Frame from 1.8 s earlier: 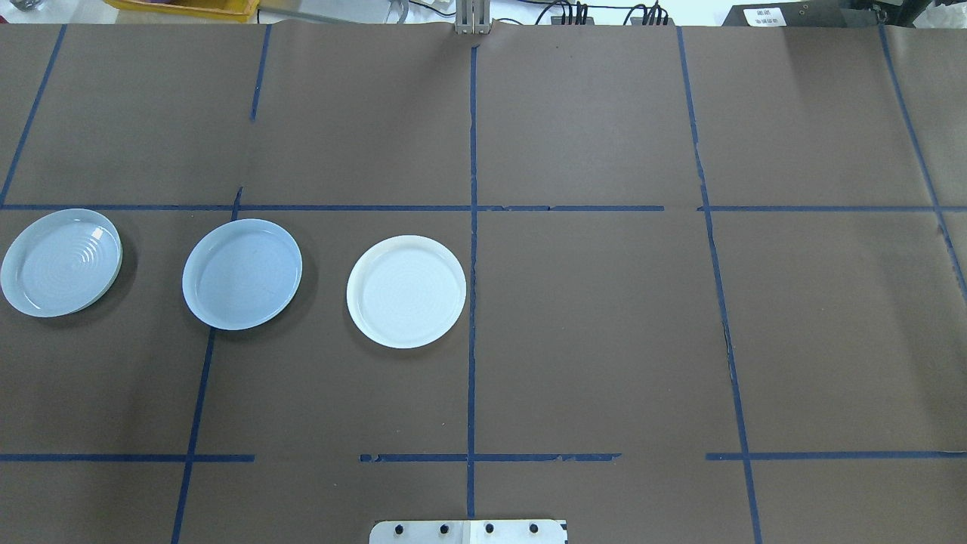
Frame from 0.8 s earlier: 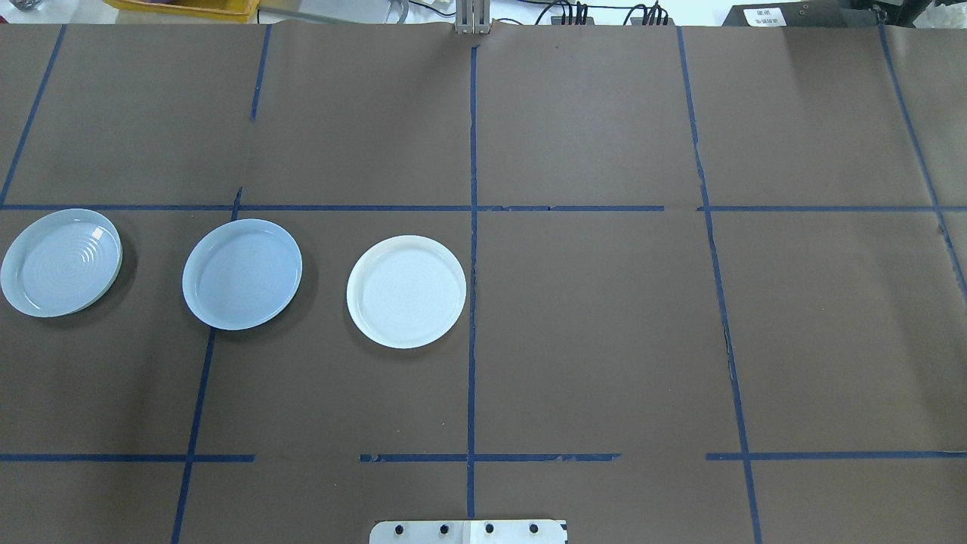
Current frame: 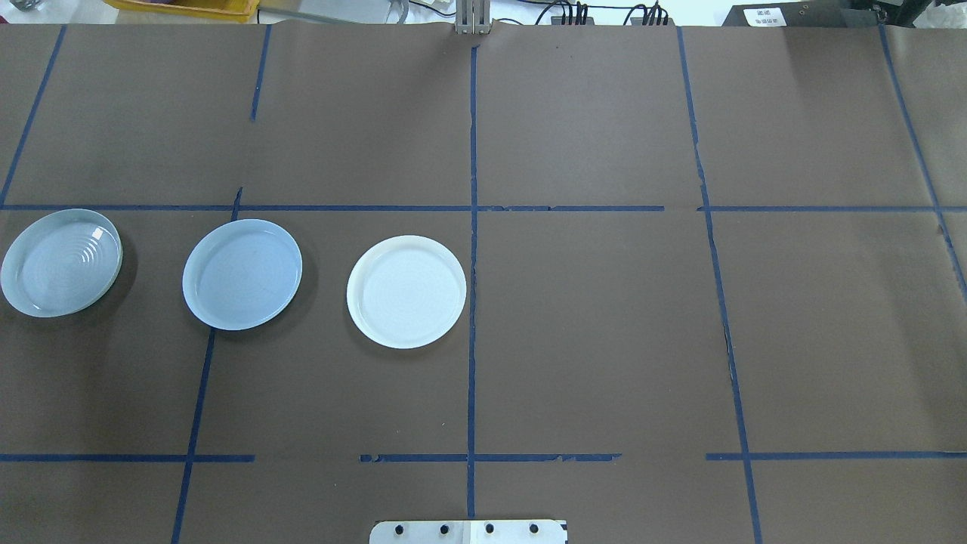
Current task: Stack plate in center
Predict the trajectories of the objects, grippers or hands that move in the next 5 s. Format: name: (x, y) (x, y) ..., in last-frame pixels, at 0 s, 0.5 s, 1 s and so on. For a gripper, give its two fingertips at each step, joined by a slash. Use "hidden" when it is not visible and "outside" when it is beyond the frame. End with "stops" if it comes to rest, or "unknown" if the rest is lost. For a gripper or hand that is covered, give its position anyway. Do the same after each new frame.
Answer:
light blue plate: (60, 263) (60, 263) (60, 263) (62, 263) (68, 262) (68, 255) (105, 225) (172, 222) (218, 243) (235, 262) (242, 272)
black gripper: outside (6, 252)/(0, 272) (21, 257)/(0, 276) (30, 260)/(3, 276) (25, 263)/(11, 268) (21, 256)/(13, 259) (55, 233)/(47, 237) (121, 236)/(114, 240) (168, 256)/(161, 261) (195, 256)/(168, 271) (253, 243)/(207, 270)

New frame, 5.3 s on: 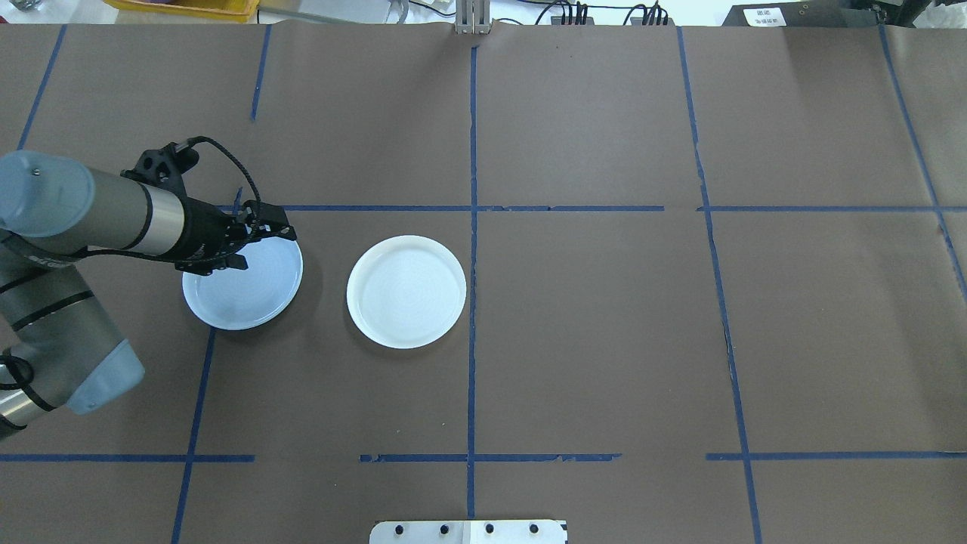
white plate: (406, 292) (406, 292) (406, 292) (406, 292) (406, 292) (415, 298) (404, 288) (283, 264) (227, 268) (228, 272) (240, 271)
black gripper: (296, 234)/(246, 264) (345, 268)/(297, 298) (371, 303)/(330, 328) (376, 314)/(349, 328) (375, 316)/(353, 328) (366, 319)/(360, 322) (349, 307)/(344, 310) (222, 269)/(216, 273) (168, 268)/(162, 273) (168, 271)/(156, 276) (163, 255)/(128, 265)

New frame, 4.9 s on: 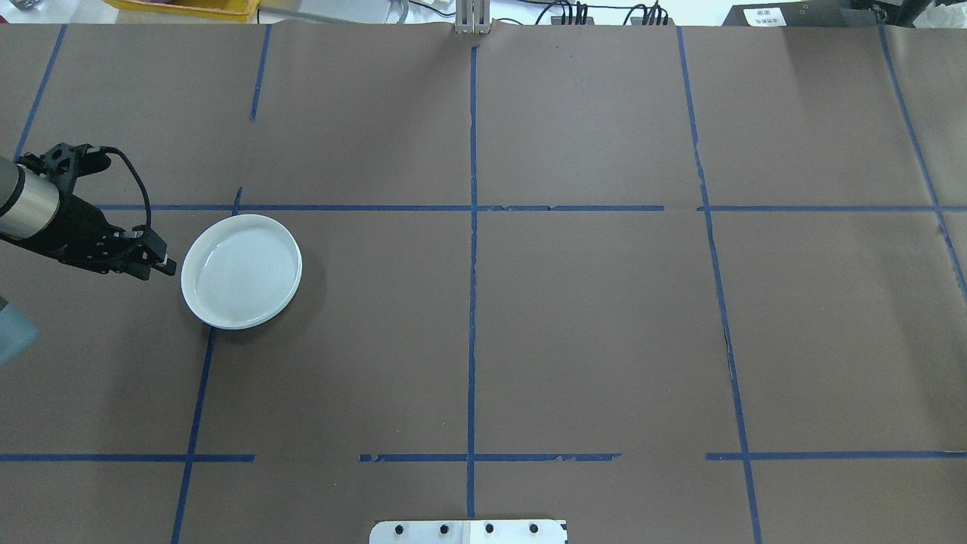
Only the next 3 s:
black gripper: (175, 267)/(150, 275) (138, 231)/(85, 246) outside outside outside outside outside

